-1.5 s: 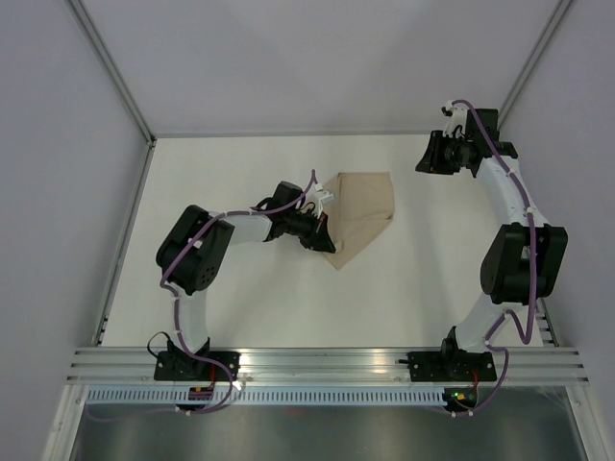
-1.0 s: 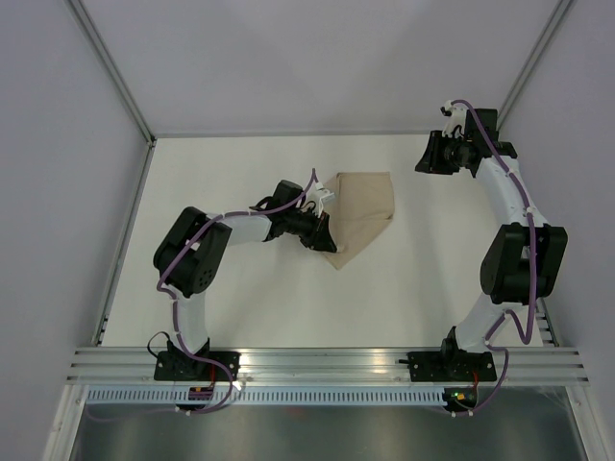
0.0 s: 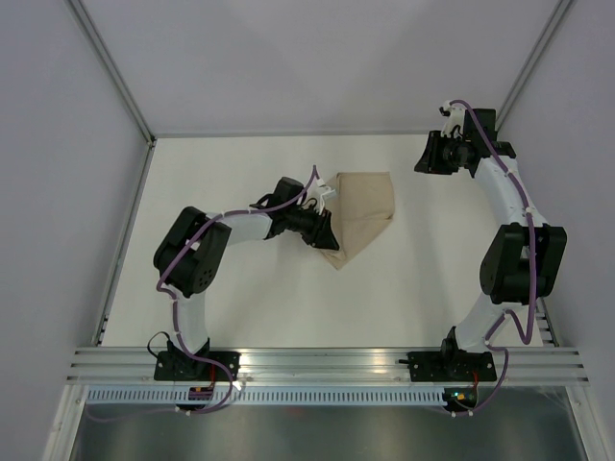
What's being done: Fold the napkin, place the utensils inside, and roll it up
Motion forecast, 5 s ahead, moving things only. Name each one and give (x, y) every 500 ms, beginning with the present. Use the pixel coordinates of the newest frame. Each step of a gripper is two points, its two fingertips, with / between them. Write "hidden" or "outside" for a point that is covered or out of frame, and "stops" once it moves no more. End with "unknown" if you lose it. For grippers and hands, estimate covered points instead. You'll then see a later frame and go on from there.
robot's left gripper: (336, 245)/(339, 248) (344, 250)/(347, 253) (342, 258)/(344, 261) (349, 242)/(352, 246) (322, 183)/(330, 185) (300, 193)/(308, 194) (298, 195)/(306, 196) (296, 198)/(305, 199) (296, 203)/(304, 203) (295, 213)/(302, 213) (295, 229)/(302, 228)
robot's right gripper: (417, 168)/(423, 168) (417, 168)/(423, 168) (417, 168)/(423, 168) (416, 168)/(423, 168) (393, 198)/(399, 197) (392, 218)/(397, 218) (392, 230)/(397, 230) (391, 233)/(396, 232) (387, 224)/(392, 224) (382, 212)/(387, 212) (377, 202)/(382, 202)

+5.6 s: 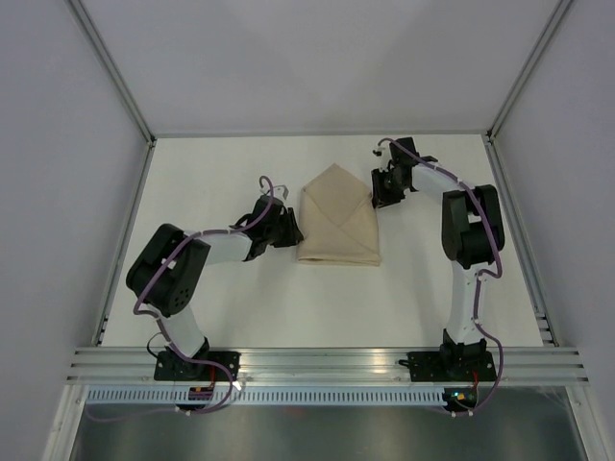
robot's left gripper: (295, 237)/(302, 237) (286, 224)/(297, 224) (278, 203)/(291, 204) (269, 210)/(283, 212) (270, 208)/(284, 211) (272, 198)/(287, 201) (274, 199)/(288, 202) (276, 200)/(291, 203) (280, 203)/(294, 207) (282, 206)/(296, 210) (284, 215)/(298, 219)
robot's right gripper: (373, 206)/(378, 206) (389, 194)/(395, 192) (392, 206)/(401, 198) (369, 235)/(376, 222) (348, 264)/(351, 251) (343, 266)/(346, 250) (343, 264)/(346, 247) (345, 267)/(348, 250) (347, 264)/(350, 247) (346, 263)/(348, 248) (345, 259)/(347, 250)

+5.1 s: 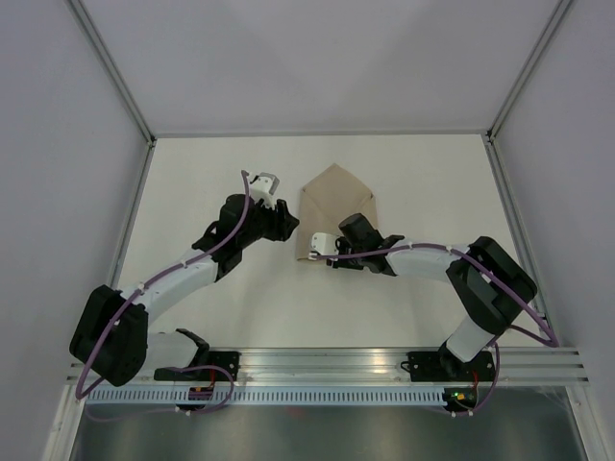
robot's left gripper: (284, 216)/(298, 221) (292, 230)/(304, 235) (299, 239)/(308, 245) (315, 243)/(324, 254) (339, 248)/(345, 264) (334, 250)/(337, 269) (337, 245)/(339, 265) (339, 260)/(339, 262) (343, 265)/(343, 265) stops
robot's right gripper: (345, 259)/(346, 251) (346, 258)/(346, 254) (346, 259)/(346, 255) (347, 258)/(346, 255) (347, 259)/(347, 256) (349, 261)/(348, 259) (349, 264)/(349, 262) (349, 264)/(349, 262) (355, 269)/(355, 260) (378, 249)/(382, 237) (370, 256)/(374, 237)

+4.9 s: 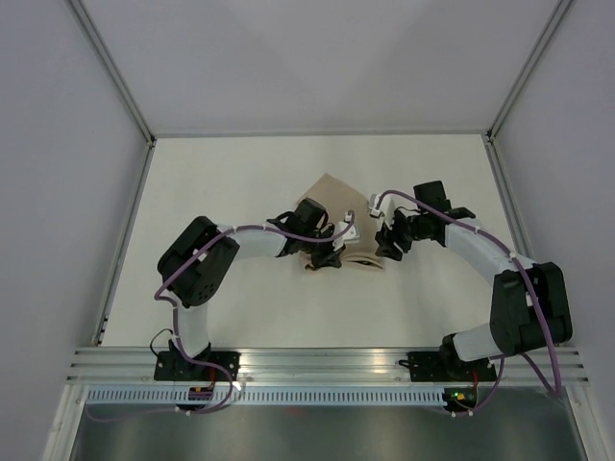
robot's left gripper: (340, 266)/(340, 266) (341, 266)/(341, 266) (339, 267)/(339, 267) (340, 268)/(340, 268) (340, 268)/(340, 268) (339, 269)/(339, 269) (340, 269)/(340, 269) (340, 268)/(341, 269) (341, 252)/(342, 254) (316, 212)/(318, 213) (310, 212)/(312, 213)
robot's right gripper: (376, 253)/(381, 235) (358, 262)/(362, 240) (356, 263)/(359, 242) (360, 263)/(362, 241) (350, 275)/(350, 253) (346, 273)/(346, 254) (348, 270)/(347, 259) (349, 268)/(348, 265) (349, 271)/(349, 268) (353, 272)/(353, 269) (355, 274)/(354, 271)

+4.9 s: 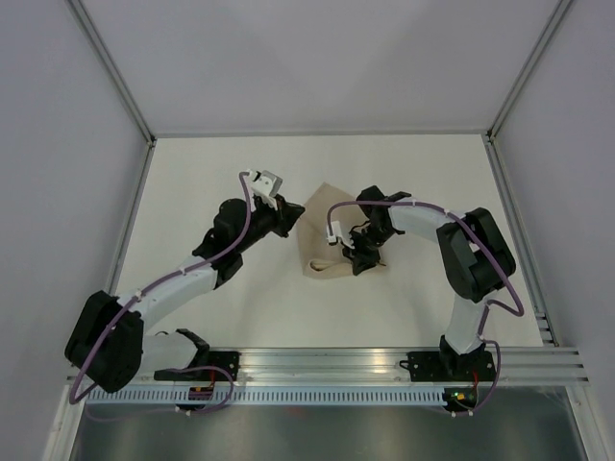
beige cloth napkin: (337, 234) (346, 240) (352, 244) (356, 246) stops
robot's left gripper: (302, 207)/(304, 207) (331, 234)/(337, 240) (350, 278)/(353, 287) (359, 287)/(360, 297) (361, 283)/(363, 296) (354, 272)/(355, 285) (361, 276)/(361, 289) (362, 282)/(362, 285) stops
robot's right gripper: (354, 273)/(353, 270) (357, 278)/(357, 276) (364, 286)/(364, 285) (365, 287)/(365, 285) (367, 287)/(367, 285) (367, 286)/(367, 285) (368, 286)/(368, 285) (369, 286)/(369, 285) (371, 284)/(370, 279) (381, 245)/(384, 237) (388, 263)/(391, 246)

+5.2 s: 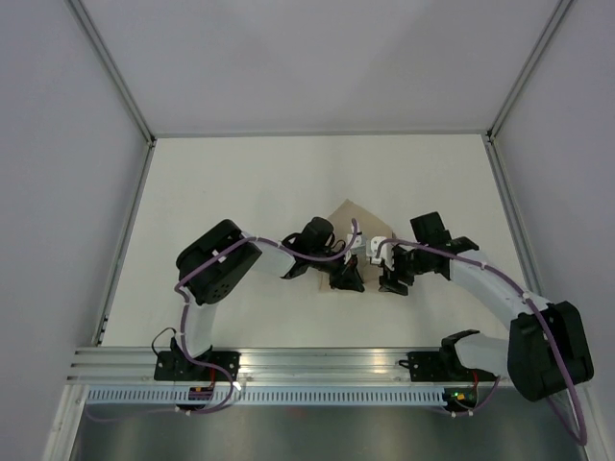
beige cloth napkin: (357, 251) (357, 252) (356, 254) (347, 256) (343, 254) (341, 265) stops
robot's left gripper: (363, 289)/(363, 291) (362, 292)/(362, 293) (361, 293)/(361, 295) (355, 287)/(356, 292) (341, 275)/(344, 280) (310, 232)/(319, 238) (276, 205)/(286, 208) (318, 233)/(327, 242) (342, 286)/(345, 301) (345, 297)/(346, 313) (347, 298)/(348, 305)
robot's right gripper: (379, 289)/(378, 267) (373, 298)/(370, 275) (369, 297)/(367, 285) (365, 292)/(364, 287) (359, 288)/(357, 283) (361, 300)/(360, 296) (356, 305)/(355, 302) stops

